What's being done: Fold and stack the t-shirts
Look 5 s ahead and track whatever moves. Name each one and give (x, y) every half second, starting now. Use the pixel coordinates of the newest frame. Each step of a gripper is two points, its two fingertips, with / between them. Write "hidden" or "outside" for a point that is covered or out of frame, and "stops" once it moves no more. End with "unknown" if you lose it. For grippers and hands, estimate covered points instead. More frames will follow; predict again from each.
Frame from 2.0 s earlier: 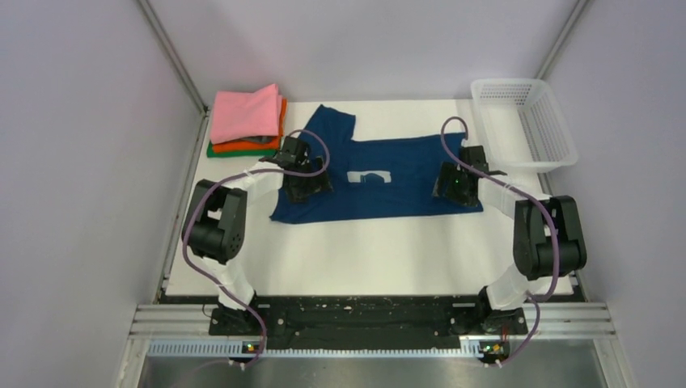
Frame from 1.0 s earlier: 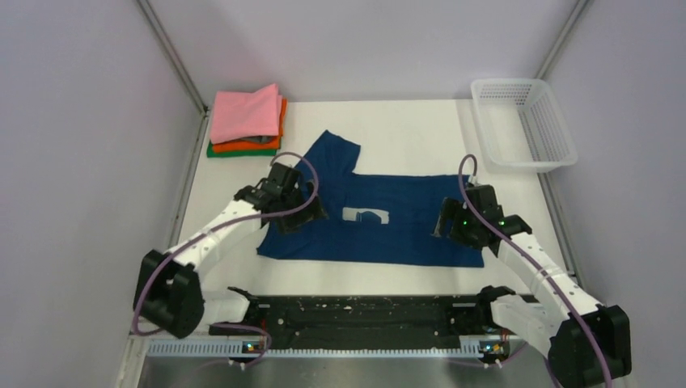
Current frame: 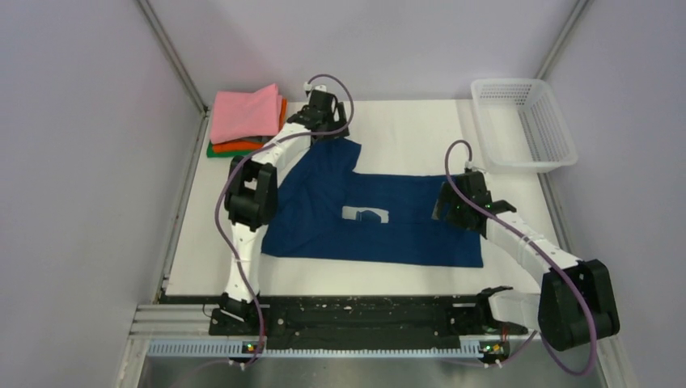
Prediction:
navy blue t-shirt: (367, 213) (367, 213) (367, 213) (367, 213) (367, 213) (367, 213) (367, 214) (367, 216) (369, 221) (371, 225) (371, 227)
robot's left gripper: (318, 138)/(343, 132) (321, 127)/(345, 124) (319, 131)/(339, 127) (326, 138)/(329, 137) (326, 138)/(326, 138) (327, 134)/(327, 134) (326, 141)/(326, 141) (325, 143)/(325, 143) (313, 168)/(313, 168) (303, 190)/(303, 190) (288, 236)/(301, 234)
robot's right gripper: (436, 214)/(463, 222) (439, 202)/(465, 211) (441, 201)/(467, 210) (441, 201)/(467, 209) (454, 184)/(479, 194) (457, 169)/(477, 177) (468, 180)/(476, 184) (470, 181)/(471, 181) (472, 190)/(473, 190) (474, 204)/(474, 204) (463, 225)/(483, 233)

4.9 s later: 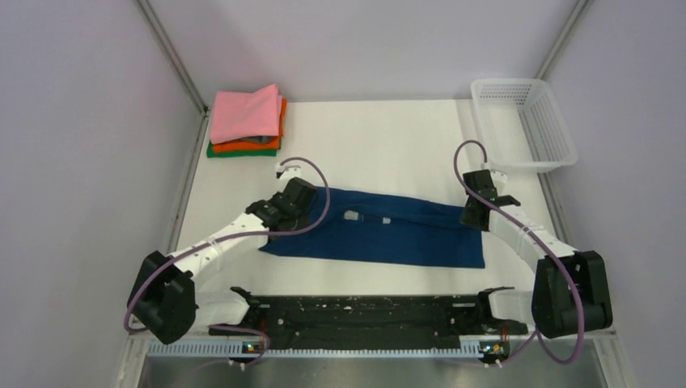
navy blue t-shirt: (371, 227) (371, 227) (371, 227) (371, 227) (372, 228) (374, 229) (374, 229) (376, 216) (376, 201) stops
robot's left gripper: (294, 219)/(300, 218) (287, 231)/(317, 224) (327, 223)/(355, 220) (334, 245)/(361, 251) (322, 219)/(349, 215) (344, 245)/(371, 249) (325, 218)/(352, 214) (323, 196)/(346, 184) (376, 132)/(389, 119) (375, 127)/(389, 116) (353, 146)/(379, 140)
robot's right gripper: (470, 221)/(477, 223) (456, 208)/(486, 222) (444, 206)/(473, 217) (443, 207)/(472, 217) (442, 206)/(471, 216) (443, 210)/(472, 220) (430, 213)/(458, 219) (425, 214)/(452, 221) (377, 283)/(399, 271) (387, 277)/(411, 262) (404, 247)/(430, 246)

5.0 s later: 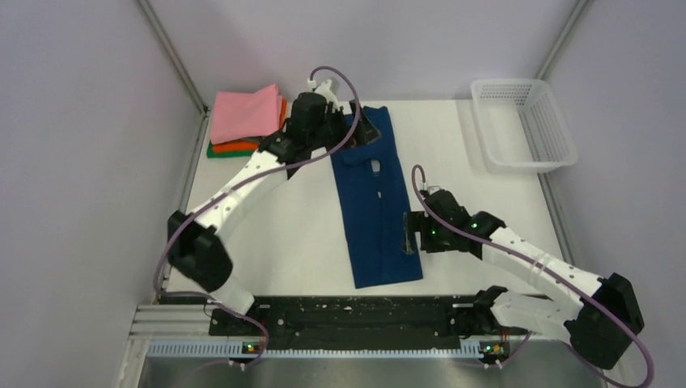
navy blue t-shirt: (374, 197) (374, 197) (375, 198) (376, 200) (376, 203) (376, 209) (375, 199) (373, 184) stops
robot's left gripper: (353, 140)/(378, 134) (329, 268)/(353, 266) (347, 281)/(367, 281) (362, 282)/(373, 282) (366, 289)/(366, 289) (350, 303)/(350, 303) (353, 266)/(353, 266) (351, 199)/(351, 199) (346, 189)/(350, 188) (316, 194)/(344, 182) (300, 241)/(326, 227)
robot's right gripper: (404, 247)/(430, 244) (402, 268)/(419, 267) (414, 270)/(422, 270) (421, 273)/(424, 273) (419, 275)/(421, 275) (421, 295)/(421, 295) (413, 271)/(413, 271) (409, 203)/(409, 203) (401, 188)/(404, 188) (390, 190)/(416, 190) (367, 200)/(392, 197)

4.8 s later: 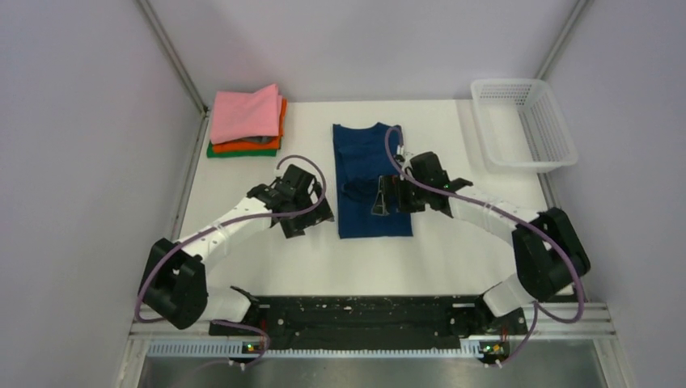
navy blue t-shirt: (372, 181) (372, 181) (372, 181) (372, 181) (373, 187) (376, 214) (374, 207) (372, 198) (374, 192) (375, 187) (378, 194)
robot's left gripper: (304, 232)/(331, 219) (299, 241)/(325, 226) (321, 242)/(342, 231) (341, 237)/(350, 233) (345, 230)/(345, 230) (345, 266)/(345, 266) (340, 204)/(340, 204) (339, 169)/(339, 169) (343, 160)/(349, 158) (333, 156)/(359, 147) (352, 192)/(375, 180)
robot's right gripper: (372, 211)/(396, 208) (365, 158)/(390, 159) (397, 197)/(423, 201) (405, 226)/(421, 229) (405, 230)/(406, 231) (416, 263)/(417, 263) (410, 213)/(411, 213) (413, 182)/(413, 182) (411, 172)/(414, 173) (406, 159)/(428, 167) (379, 191)/(393, 201)

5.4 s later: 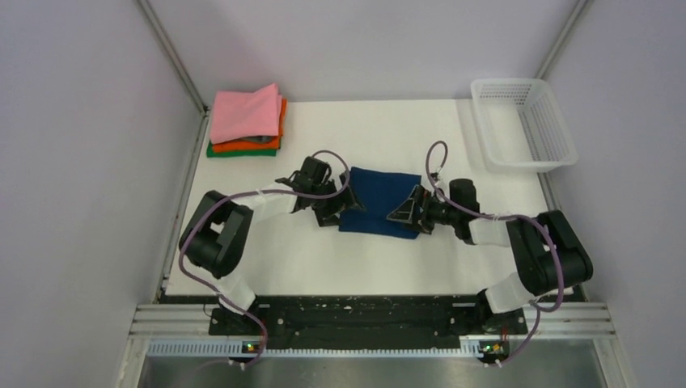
navy blue t-shirt: (381, 203) (389, 219) (390, 219) (380, 212) (350, 182) (308, 135) (272, 102) (253, 97) (239, 101) (236, 105) (236, 109)
robot's left gripper: (342, 223)/(364, 209) (336, 209)/(363, 204) (344, 208)/(371, 207) (369, 212)/(369, 212) (328, 166)/(329, 167) (289, 119)/(290, 119) (265, 84)/(265, 84) (246, 82)/(247, 82) (220, 95)/(221, 95) (218, 87)/(225, 88) (204, 94)/(230, 93)
robot's right gripper: (388, 218)/(402, 226) (402, 216)/(423, 219) (426, 222)/(451, 229) (439, 233)/(464, 246) (435, 226)/(463, 238) (429, 209)/(458, 217) (420, 206)/(448, 214) (418, 204)/(446, 212) (414, 201)/(442, 209) stops

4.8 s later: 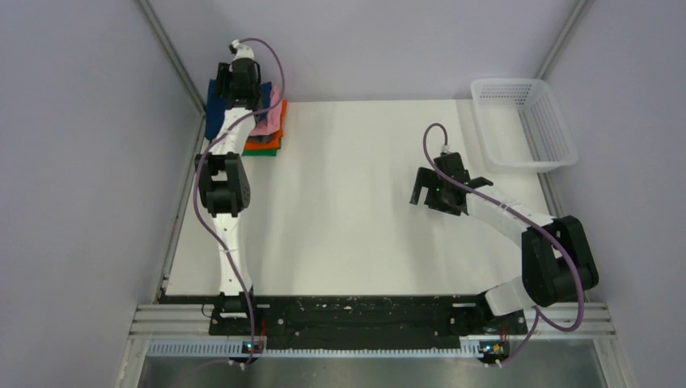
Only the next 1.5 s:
robot's left gripper: (213, 88)/(225, 88) (215, 104)/(243, 100) (254, 118)/(280, 112) (263, 126)/(289, 121)
robot's right gripper: (412, 201)/(441, 208) (416, 196)/(445, 204) (423, 206)/(452, 213) (427, 204)/(456, 212)

